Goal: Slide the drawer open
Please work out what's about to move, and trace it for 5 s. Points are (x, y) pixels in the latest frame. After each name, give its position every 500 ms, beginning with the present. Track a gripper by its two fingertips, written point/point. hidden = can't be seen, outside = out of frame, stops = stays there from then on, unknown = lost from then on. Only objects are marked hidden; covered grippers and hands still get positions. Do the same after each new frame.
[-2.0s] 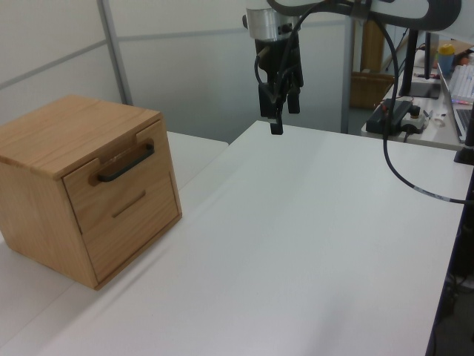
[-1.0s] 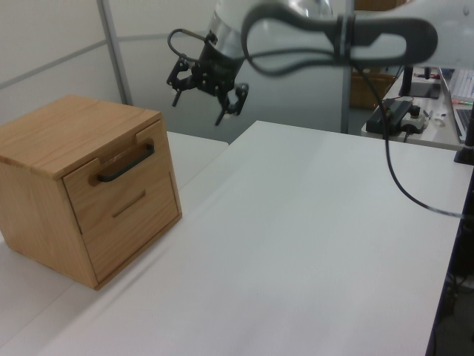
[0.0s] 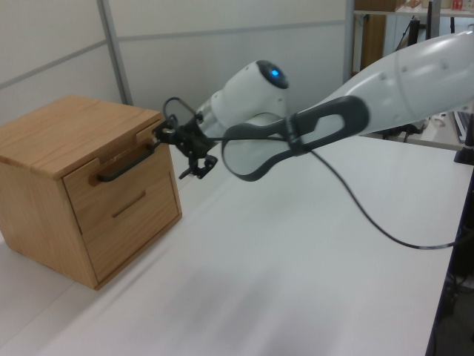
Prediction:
wooden drawer with black handle: (95, 166) (95, 166) (95, 166) (96, 166) (103, 169) (121, 175) (146, 184) (161, 189) stops
gripper: (182, 175)/(155, 149) (157, 178)/(132, 153) (143, 173)/(130, 161) (137, 166)/(131, 161) (146, 169)/(139, 164) (168, 175)/(161, 170) (203, 183)/(194, 181) (222, 188)/(213, 187) (224, 186)/(209, 184) (239, 170)/(201, 168) (269, 140)/(240, 156)

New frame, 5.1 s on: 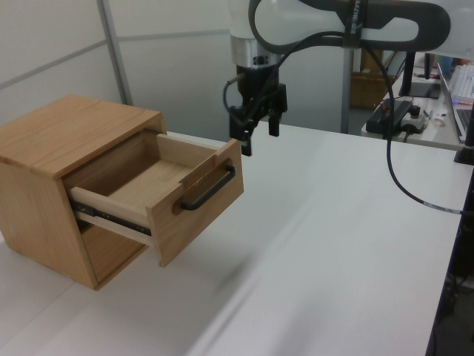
gripper: (273, 137)/(246, 155) (277, 134)/(259, 155) (277, 133)/(261, 155) (285, 128)/(271, 145) (285, 128)/(271, 145) (286, 128)/(270, 146) (285, 130)/(269, 147) (284, 135)/(268, 152) stops

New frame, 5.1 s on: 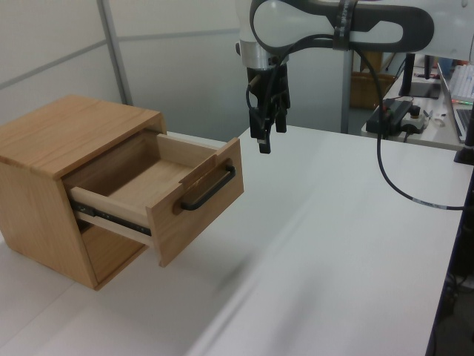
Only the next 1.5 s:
gripper: (281, 133)/(266, 152) (279, 136)/(264, 155) (277, 140)/(263, 160) (275, 143)/(261, 164)

